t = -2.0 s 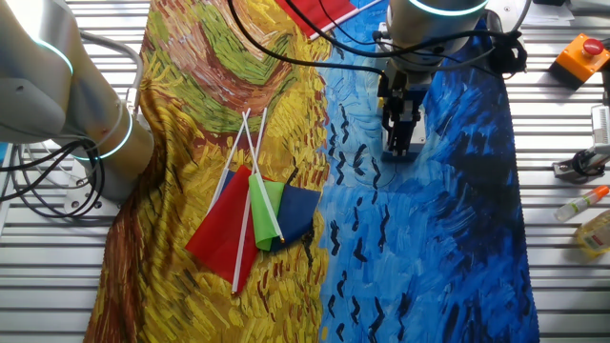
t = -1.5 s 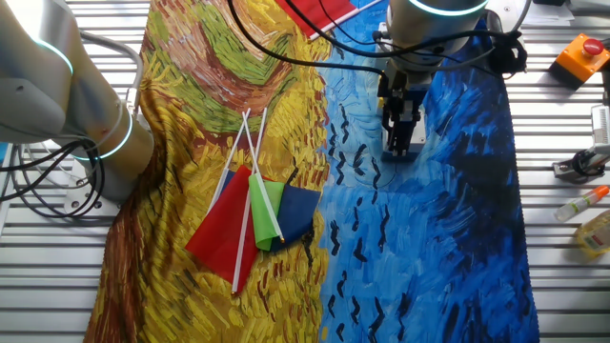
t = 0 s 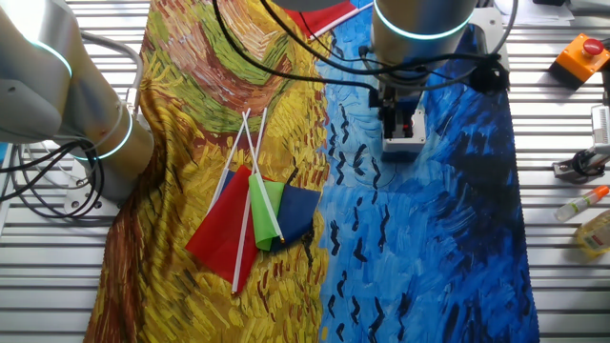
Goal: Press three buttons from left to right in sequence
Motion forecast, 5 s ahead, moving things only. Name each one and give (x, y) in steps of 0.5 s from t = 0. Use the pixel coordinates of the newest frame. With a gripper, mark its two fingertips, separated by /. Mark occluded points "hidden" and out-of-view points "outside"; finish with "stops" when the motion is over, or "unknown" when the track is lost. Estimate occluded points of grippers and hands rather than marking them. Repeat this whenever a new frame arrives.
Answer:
gripper: (388, 127)/(388, 128) (388, 127)/(388, 127) (388, 128)/(388, 128) (394, 128)/(394, 128) (408, 121)/(408, 121) (407, 121)/(407, 121) (407, 118)/(408, 123) (411, 116)/(412, 126) (424, 114)/(426, 124) (428, 107)/(432, 123) (429, 97)/(438, 133)

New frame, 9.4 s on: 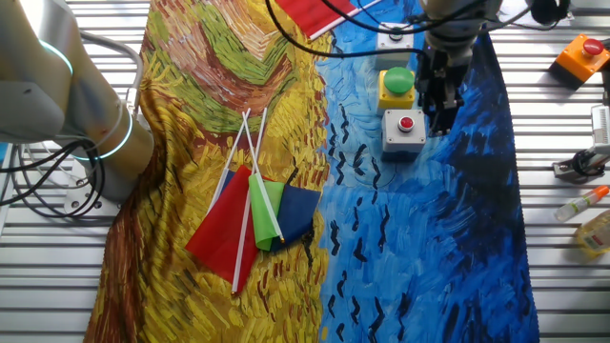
gripper: (422, 107)/(432, 133) (422, 107)/(431, 134) (424, 106)/(431, 134) (423, 106)/(430, 134) (423, 106)/(431, 134) (423, 106)/(431, 134) (424, 109)/(431, 137) (420, 116)/(426, 144) (416, 117)/(422, 145) (412, 120)/(418, 147) (410, 123)/(417, 150)

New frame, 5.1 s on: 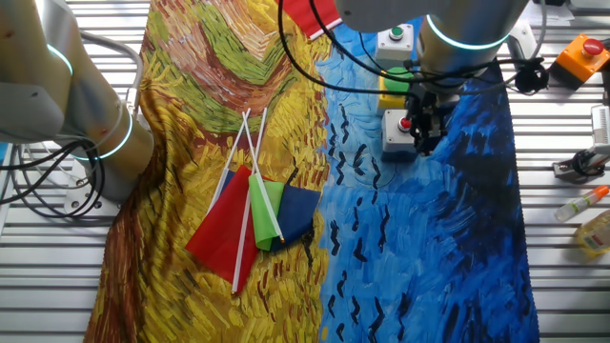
gripper: (410, 123)/(417, 150) (411, 123)/(416, 150) (415, 123)/(421, 150) (409, 125)/(414, 152) (408, 128)/(414, 155) (407, 129)/(413, 156) (406, 130)/(411, 158) (407, 128)/(413, 155) (409, 125)/(415, 152) (411, 122)/(418, 149) (414, 109)/(421, 136)

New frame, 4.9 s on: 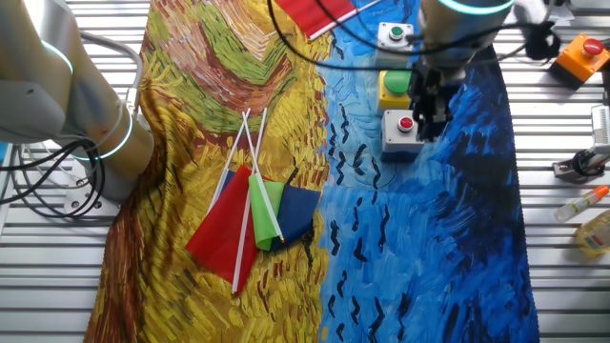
gripper: (413, 111)/(420, 138) (416, 112)/(420, 130) (419, 118)/(419, 118) (420, 119)/(420, 119) (422, 120)/(422, 120) (432, 115)/(432, 115) (428, 118)/(428, 118) stops

